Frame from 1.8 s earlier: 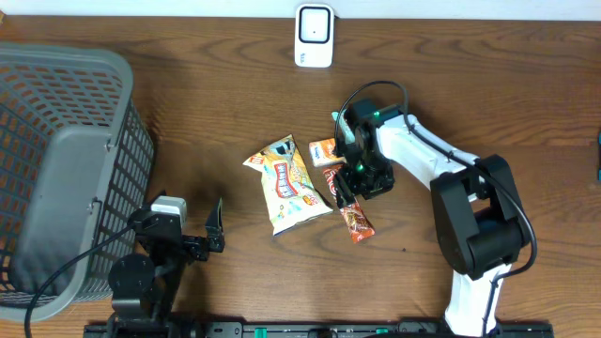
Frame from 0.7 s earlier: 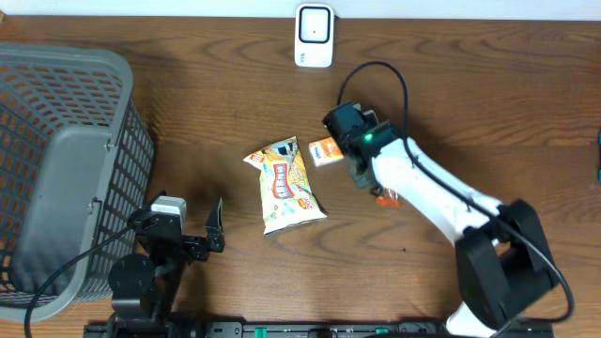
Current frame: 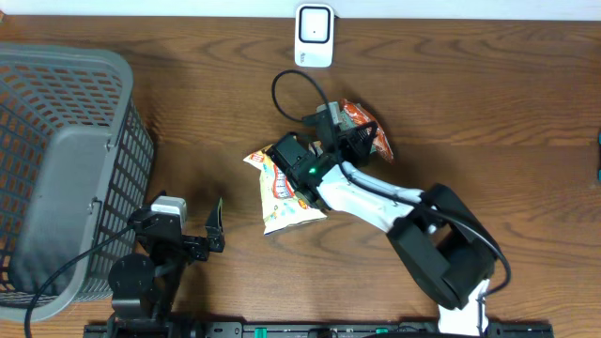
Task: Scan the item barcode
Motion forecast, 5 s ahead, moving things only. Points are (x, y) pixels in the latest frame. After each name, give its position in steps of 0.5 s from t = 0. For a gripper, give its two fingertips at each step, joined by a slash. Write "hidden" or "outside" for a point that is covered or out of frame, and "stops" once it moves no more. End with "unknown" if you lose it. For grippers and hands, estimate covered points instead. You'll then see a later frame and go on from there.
red candy bar: (368, 130) (361, 127) (362, 136) (355, 144) (347, 152) (341, 159) (341, 159) (341, 158) (345, 156) (336, 157) (248, 170)
yellow snack bag: (285, 186) (285, 186) (285, 186) (275, 196) (266, 205) (258, 213) stops
robot's right gripper: (374, 124)/(374, 124) (364, 122)/(364, 122) (366, 130)/(366, 130) (364, 141)/(364, 141) (333, 158)/(337, 150) (321, 158)/(346, 138) (333, 181)/(358, 166) (348, 168)/(358, 162) (363, 176)/(363, 176) (352, 140)/(352, 140) (283, 133)/(283, 133)

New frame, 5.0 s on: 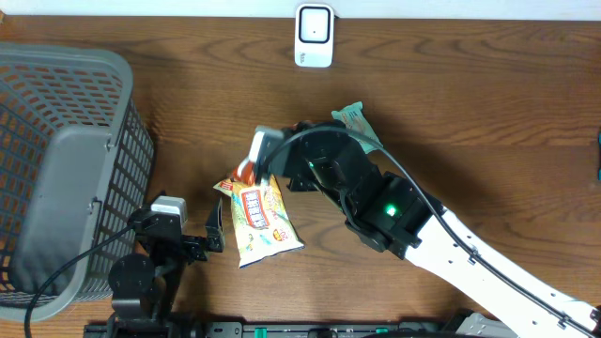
red candy bar: (248, 170) (279, 178) (299, 176) (285, 127) (300, 69) (303, 30) (313, 35) (317, 58) (427, 106) (469, 127) (472, 127)
robot's right gripper: (283, 133)/(283, 133) (257, 156)/(257, 156) (287, 159)/(287, 159) (283, 116)/(283, 116) (299, 66)/(299, 66) (297, 32)/(297, 32) (302, 34)/(302, 34) (304, 66)/(304, 66) (472, 36)/(472, 36) (505, 108)/(534, 116) (467, 109)/(489, 145)

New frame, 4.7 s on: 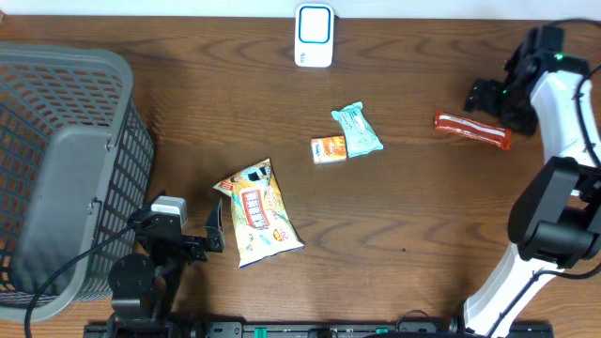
red candy bar: (472, 130) (472, 125) (472, 121) (507, 130) (570, 157) stops
teal packet: (357, 130) (357, 130) (357, 130) (357, 130) (357, 130) (357, 130) (357, 130) hidden (362, 134) (352, 142) (340, 144)
robot's right gripper: (468, 107)/(509, 124) (468, 104)/(481, 143) (462, 109)/(471, 124) (506, 144)/(506, 144) (544, 141)/(586, 157) (465, 63)/(503, 71) (328, 109)/(368, 97) (341, 123)/(372, 115) (368, 133)/(371, 133) (345, 142)/(345, 142) (331, 143)/(331, 143)

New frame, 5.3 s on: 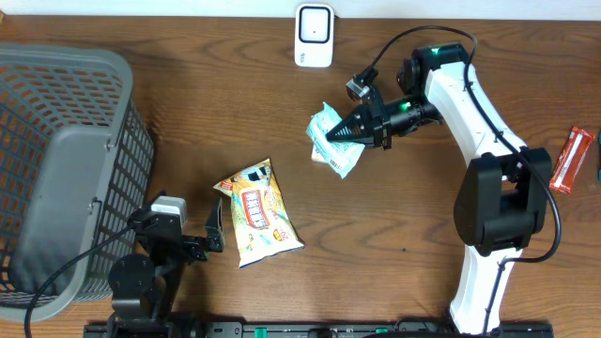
teal packet: (335, 141) (334, 141) (329, 184) (311, 161) (297, 113) (294, 63) (292, 12) (335, 26) (463, 107) (547, 163) (571, 180)
robot's right gripper: (329, 139)/(329, 139) (327, 140)/(327, 140) (314, 186)/(314, 186) (324, 192)/(324, 192) (305, 93)/(305, 93) (296, 43)/(296, 43) (301, 24)/(301, 24) (357, 36)/(357, 36) (494, 96)/(494, 96) (556, 159)/(559, 160) (567, 126)/outside

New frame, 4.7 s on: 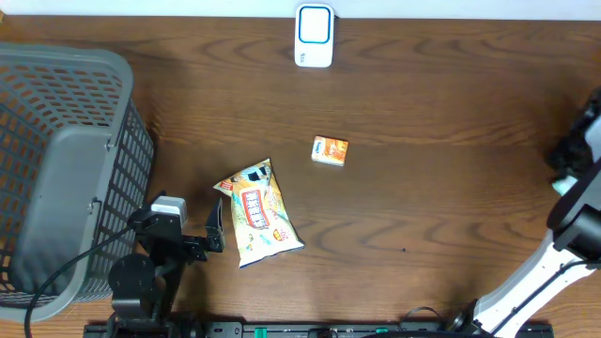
small orange and white pack: (330, 151) (330, 151) (330, 151) hidden hidden hidden hidden hidden (337, 160) (352, 176) hidden
robot's right gripper: (572, 171)/(588, 179) (554, 74)/(592, 102) (370, 74)/(406, 88) (307, 153)/(337, 137) (327, 154)/(333, 149) (330, 151)/(331, 150) (338, 142)/(342, 139) (314, 142)/(331, 128) (321, 137)/(322, 136) (345, 198)/(345, 198) (359, 171)/(364, 168)

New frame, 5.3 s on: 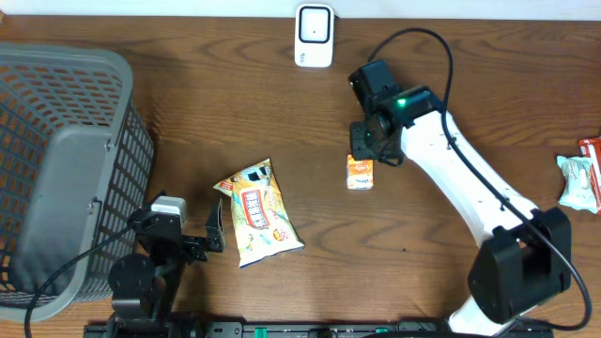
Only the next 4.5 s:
small orange and white pack: (360, 172) (360, 172) (360, 172) (351, 174) (346, 176) (344, 186) (344, 196) (347, 208) (340, 168) hidden
robot's right gripper: (359, 149)/(379, 148) (354, 162)/(371, 164) (356, 169)/(371, 171) (357, 169)/(357, 169) (345, 165)/(345, 165) (344, 177)/(344, 177) (347, 200)/(347, 200) (350, 213)/(350, 213) (346, 168)/(346, 168) (314, 70)/(314, 70)

